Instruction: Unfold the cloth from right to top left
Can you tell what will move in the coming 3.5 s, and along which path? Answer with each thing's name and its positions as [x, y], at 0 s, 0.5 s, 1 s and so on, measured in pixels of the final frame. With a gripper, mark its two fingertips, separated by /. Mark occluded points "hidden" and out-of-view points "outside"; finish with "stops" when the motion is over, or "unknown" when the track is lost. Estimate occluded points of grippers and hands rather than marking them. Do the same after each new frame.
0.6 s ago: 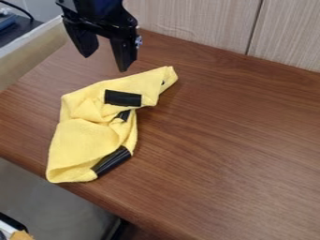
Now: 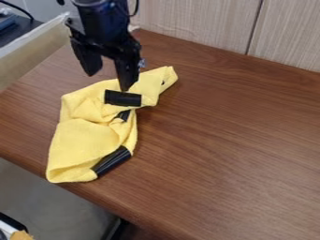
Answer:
yellow cloth with black tape: [104, 123] [107, 123] [109, 123] [113, 113] [118, 96] [119, 85] [117, 93] [118, 98]
black robot gripper: [91, 75]/[125, 90] [96, 88]/[119, 98] [101, 101]/[113, 106] [98, 86]/[105, 88] [90, 53]/[97, 55] [78, 32]/[84, 34] [74, 52]/[81, 52] [70, 56]/[90, 59]

